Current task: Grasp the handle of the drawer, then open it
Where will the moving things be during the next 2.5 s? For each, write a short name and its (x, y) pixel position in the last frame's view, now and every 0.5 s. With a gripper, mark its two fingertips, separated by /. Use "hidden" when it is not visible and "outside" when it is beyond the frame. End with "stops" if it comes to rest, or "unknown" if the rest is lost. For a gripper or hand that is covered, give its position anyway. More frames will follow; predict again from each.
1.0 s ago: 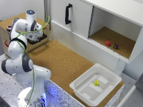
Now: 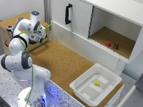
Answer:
gripper: (40, 39)/(33, 36) (44, 37)/(38, 33) (43, 37)/(38, 33) (45, 39)/(39, 34) (45, 40)/(39, 36) (45, 41)/(40, 36)

